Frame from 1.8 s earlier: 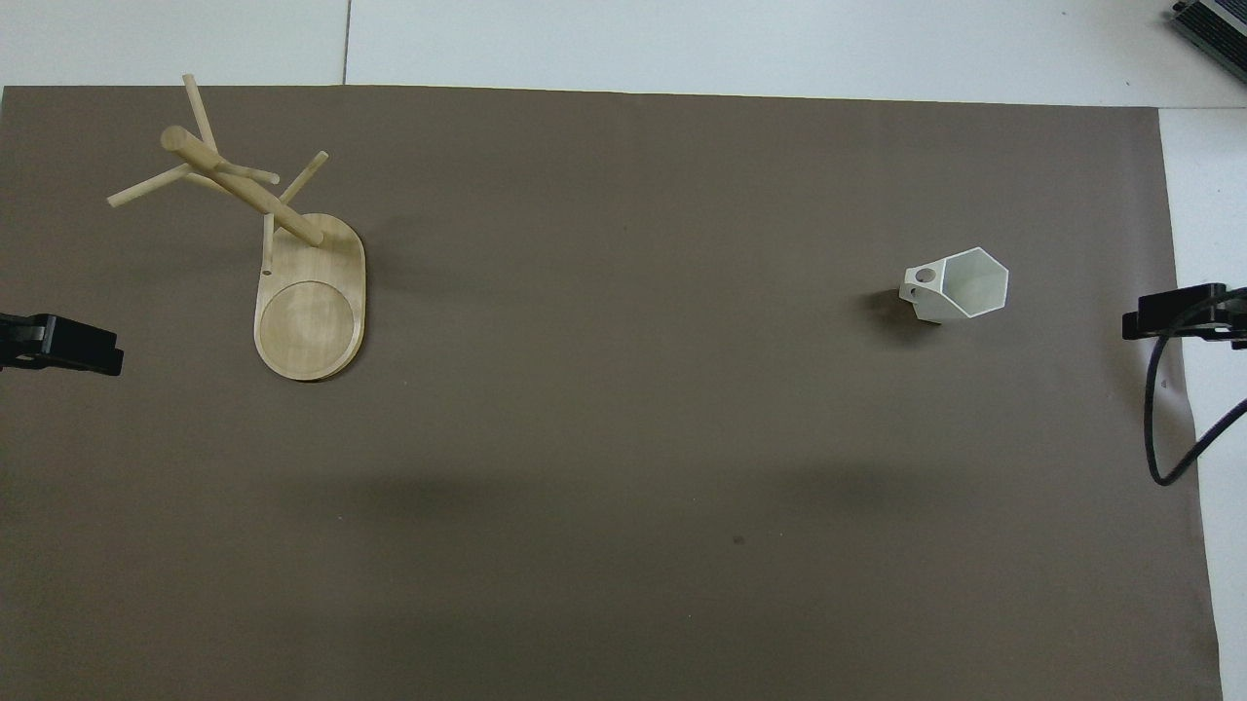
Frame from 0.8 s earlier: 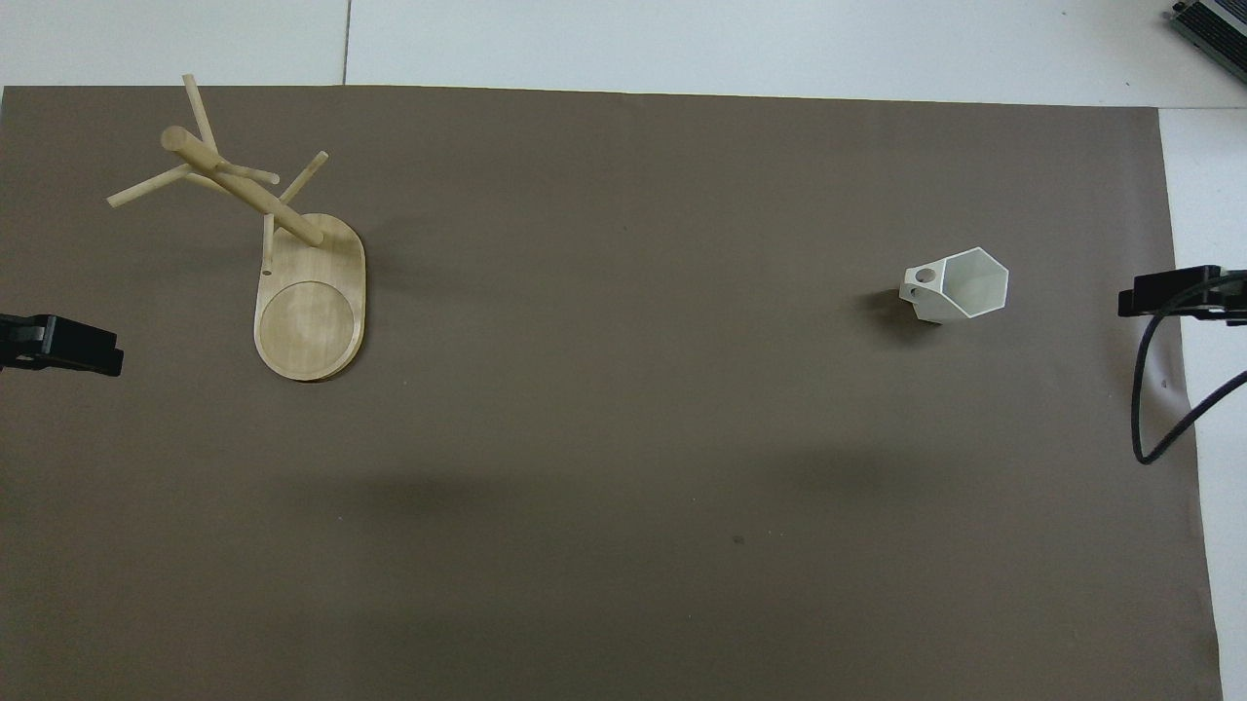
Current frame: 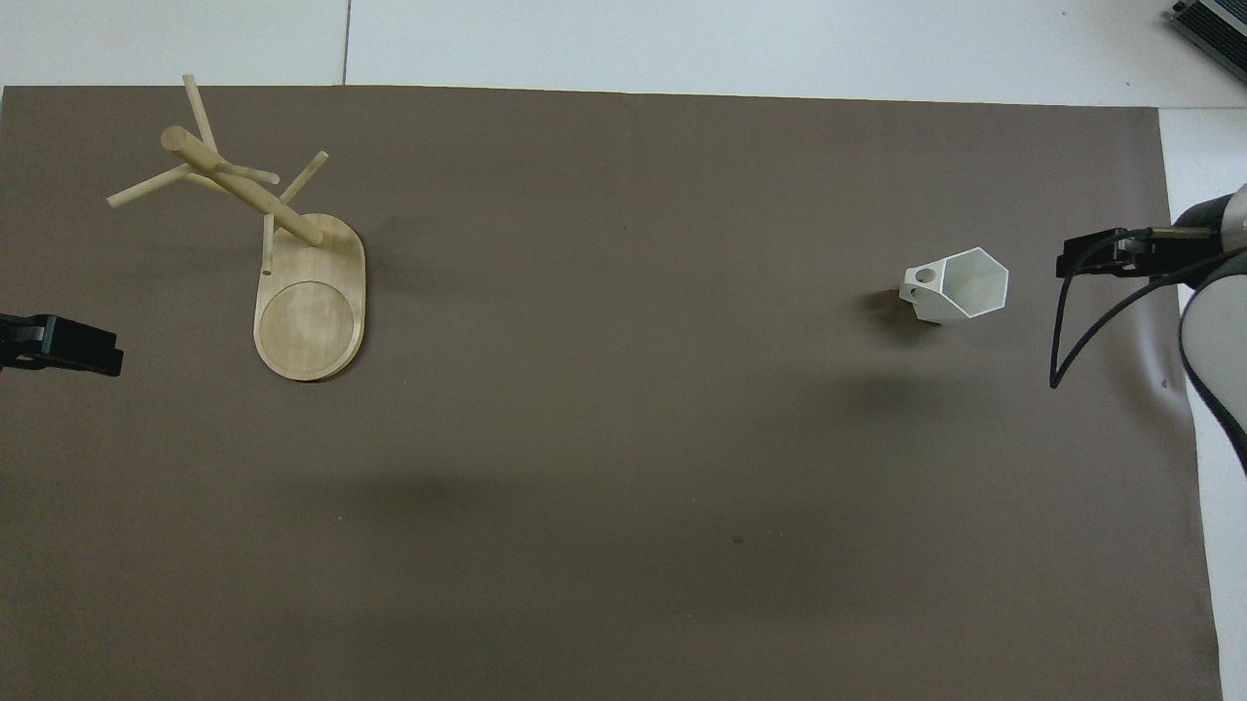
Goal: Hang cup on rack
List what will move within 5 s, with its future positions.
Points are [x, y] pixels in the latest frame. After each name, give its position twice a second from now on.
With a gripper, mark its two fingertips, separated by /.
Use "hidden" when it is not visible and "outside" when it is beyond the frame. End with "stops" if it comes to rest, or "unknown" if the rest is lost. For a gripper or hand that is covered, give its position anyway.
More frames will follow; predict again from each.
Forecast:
white hexagonal cup: [957, 286] [957, 286] [957, 286] [958, 286] [957, 283] [917, 239] [833, 190] [628, 190] [499, 226] [491, 249] [490, 251]
robot's right gripper: [1159, 273]/[1069, 265] [1089, 275]/[1013, 267] [1041, 304]/[971, 297] [1012, 299]/[989, 294] [999, 290]/[996, 290] [1007, 258]/[1005, 258] [891, 198]/[889, 197] [661, 204]/[659, 203] [549, 244]/[547, 242] [547, 271]/[545, 270] [546, 273]/[543, 272]

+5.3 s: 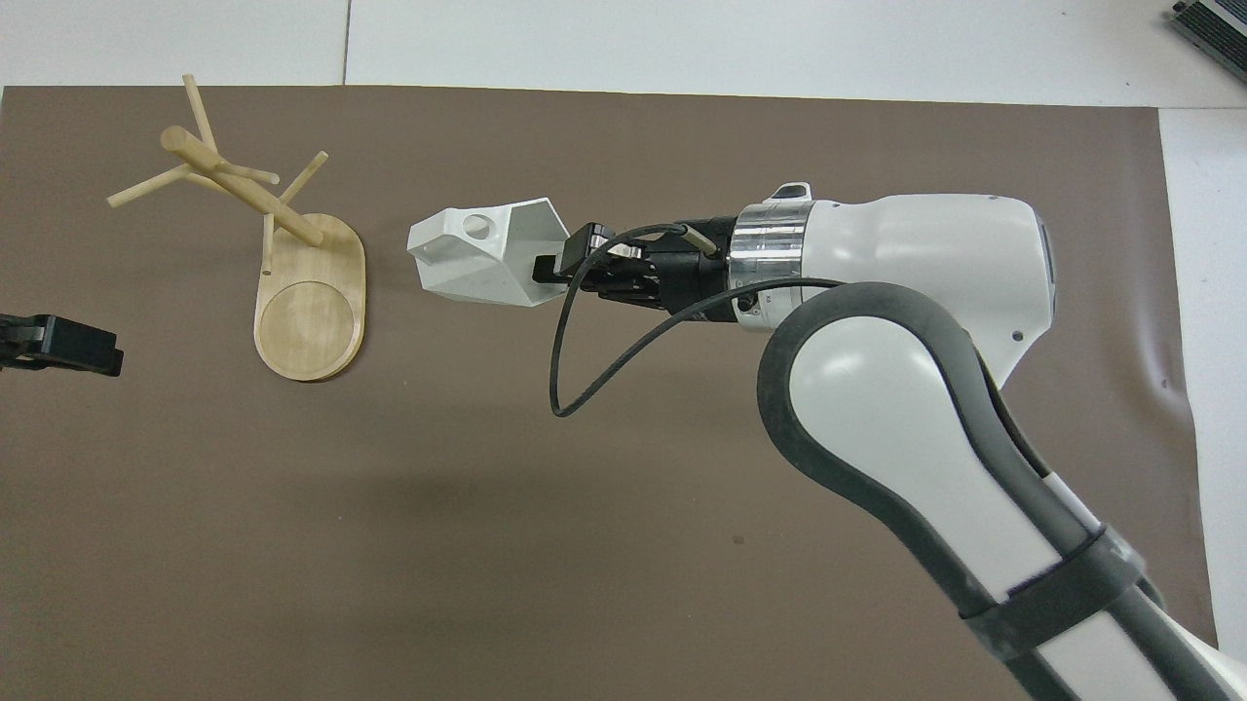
white hexagonal cup: [489, 251] [489, 251] [489, 251] [489, 251] [489, 251] [489, 246] [489, 234] [491, 241] [480, 251] [465, 259] [456, 263]
robot's left gripper: [105, 361]/outside [106, 361]/outside [106, 361]/outside [106, 361]/outside [105, 361]/outside [108, 380]/outside [115, 361]/[31, 307] [188, 380]/[152, 300] [274, 379]/[264, 289] [382, 350]/[372, 259] [409, 340]/[396, 247]
robot's right gripper: [546, 273]/[543, 271] [546, 272]/[543, 271] [546, 272]/[543, 271] [546, 272]/[543, 271] [545, 272]/[543, 271] [545, 271]/[543, 270] [543, 263]/[541, 261] [547, 267]/[544, 265] [537, 276]/[534, 274] [515, 287]/[513, 286] [514, 289]/[511, 287]

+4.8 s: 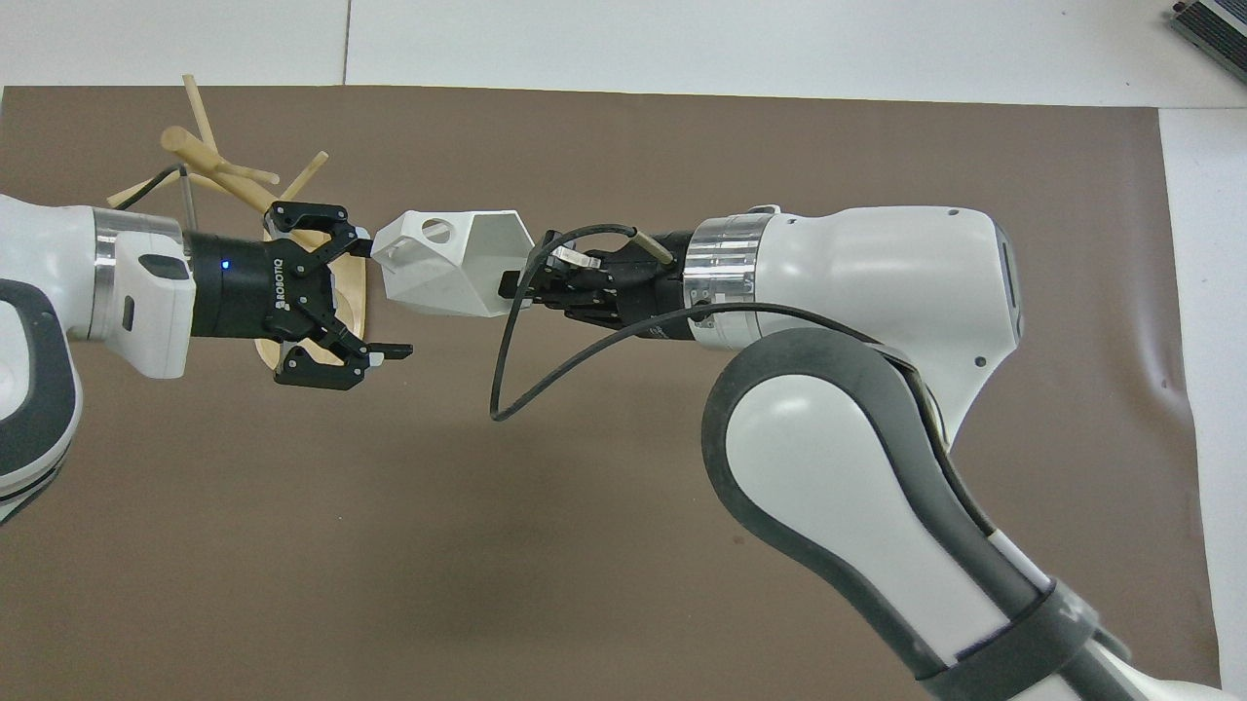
white hexagonal cup: [456, 263] [456, 263] [459, 261] [463, 259] [469, 250] [471, 244] [474, 243] [480, 241] [485, 241] [478, 235] [447, 226]
robot's left gripper: [404, 344]/[392, 252] [419, 324]/[401, 231] [445, 314]/[424, 221] [451, 309]/[433, 233] [454, 308]/[435, 235] [454, 305]/[435, 234] [454, 305]/[435, 234] [455, 304]/[436, 234] [455, 303]/[436, 234] [451, 296]/[430, 228] [426, 282]/[398, 218]
robot's right gripper: [513, 288]/[511, 287] [514, 289]/[512, 287] [516, 288]/[513, 286] [521, 283]/[518, 281] [535, 291]/[512, 278] [568, 303]/[499, 267] [588, 291]/[514, 262] [672, 228]/[599, 203] [780, 201]/[706, 180] [791, 207]/[715, 189] [791, 209]/[715, 190]

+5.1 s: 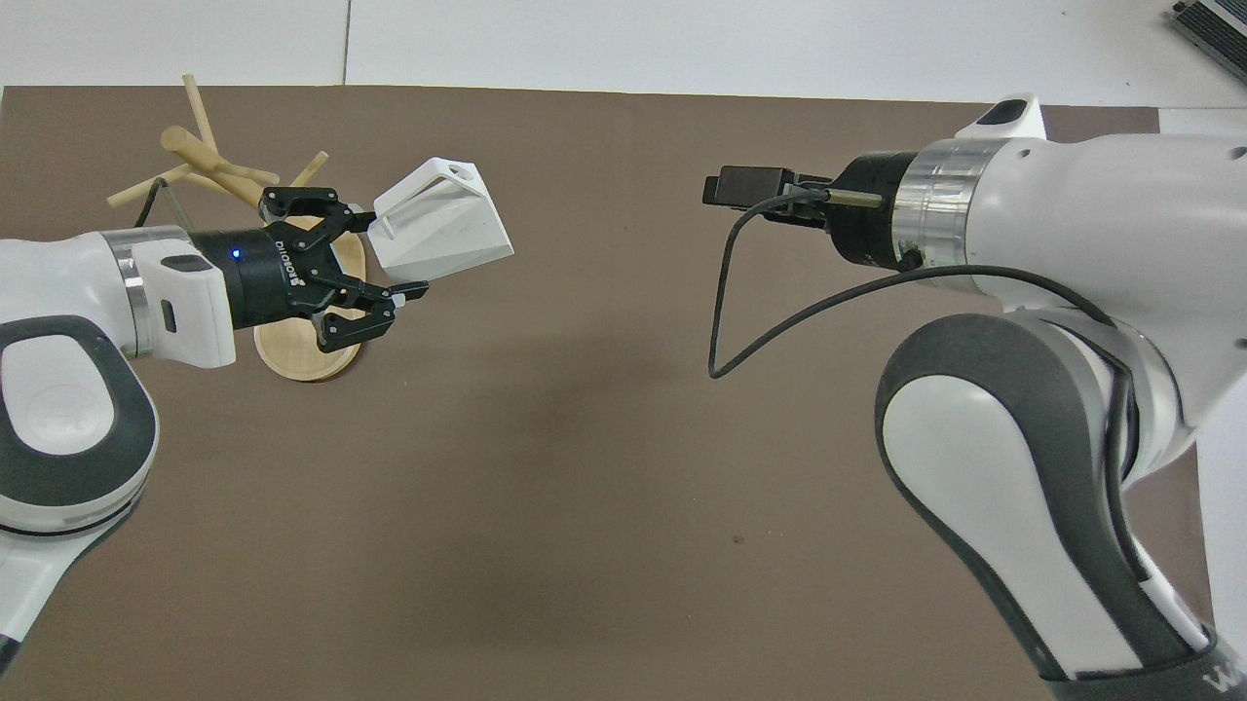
white hexagonal cup: [440, 224] [387, 232] [355, 227] [333, 221] [309, 215] [273, 208] [267, 208] [274, 209] [283, 189] stops
robot's left gripper: [420, 281]/[390, 218] [378, 285]/[330, 230] [351, 280]/[296, 233] [335, 274]/[277, 234] [316, 267]/[256, 235] [284, 258]/[222, 234] [283, 255]/[222, 240] [280, 255]/[210, 240] [264, 251]/[186, 235] [210, 260]/[136, 234] [90, 286]/[12, 254]
robot's right gripper: [791, 209]/[715, 190] [793, 209]/[715, 193] [827, 246]/[736, 247] [1011, 294]/[903, 289] [1138, 341]/[1029, 319] [1176, 341]/[1068, 320] [1234, 316]/[1125, 304] [1232, 312]/[1124, 301] [1231, 313]/[1122, 302] [1230, 313]/[1121, 302] [1216, 319]/[1109, 308]

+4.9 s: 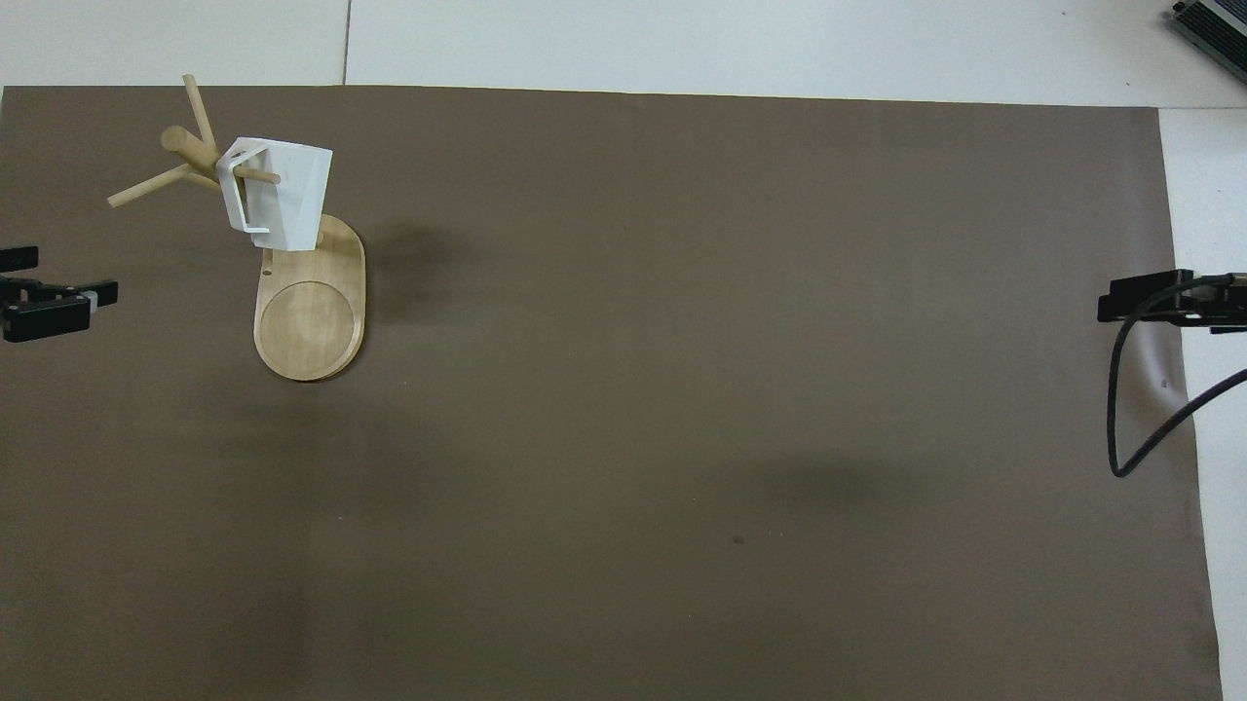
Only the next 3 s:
robot's left gripper: [104, 284]/[28, 251] [78, 290]/outside [83, 331]/outside [103, 333]/outside [44, 333]/outside [54, 333]/outside [53, 342]/outside
robot's right gripper: [1221, 319]/[1114, 308] [1198, 320]/[1095, 308] stops

